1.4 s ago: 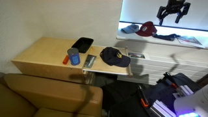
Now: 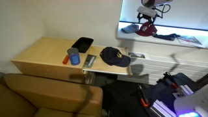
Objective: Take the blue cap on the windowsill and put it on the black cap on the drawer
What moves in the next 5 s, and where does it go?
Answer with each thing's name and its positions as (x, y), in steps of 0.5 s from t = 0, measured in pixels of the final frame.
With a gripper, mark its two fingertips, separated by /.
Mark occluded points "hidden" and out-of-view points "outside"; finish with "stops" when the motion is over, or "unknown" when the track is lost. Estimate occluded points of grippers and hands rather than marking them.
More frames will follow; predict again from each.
light blue cap: (131, 29) (131, 29) (131, 29) (131, 29) (131, 29) (131, 29) (133, 26) (137, 22) (142, 16) (151, 9) (159, 8)
gripper: (148, 27)/(139, 23) (138, 25)/(132, 20) (137, 24)/(133, 18) (136, 28)/(131, 23) (134, 29)/(130, 24) (133, 29)/(130, 25) (133, 28)/(133, 27) (137, 22)/(137, 22) (145, 11)/(145, 10) (157, 1)/(157, 1) (167, 0)/outside

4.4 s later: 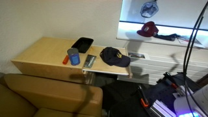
light blue cap: (149, 9) (158, 8) (162, 9) (152, 14) (140, 19) (132, 18) (131, 10) (131, 3) (131, 1) (130, 2) (128, 10)
gripper: (154, 3)/(154, 3) outside (169, 1)/(169, 1) (159, 13)/(159, 13) (140, 22)/(140, 22) (132, 14)/(132, 14) (131, 8)/(131, 8) outside outside outside (132, 11)/(132, 11)

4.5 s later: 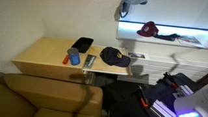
light blue cap: (130, 2) (128, 11) (126, 19) (124, 27) (127, 34) (105, 39) (105, 40) (108, 40) (109, 40) (112, 41) (112, 43)
gripper: outside (131, 13)/(131, 13) (124, 22)/(124, 22) (131, 22)/(131, 21) (133, 29)/(134, 29) (108, 34)/(108, 34) (108, 42)/(107, 42) (110, 34)/(110, 34) (111, 33)/(111, 33) (114, 35)/(114, 35) (112, 40)/(112, 40)

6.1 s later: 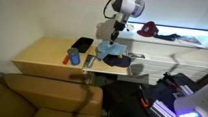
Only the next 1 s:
gripper: (112, 44)/(111, 44) (110, 44)/(110, 44) (120, 48)/(119, 48)

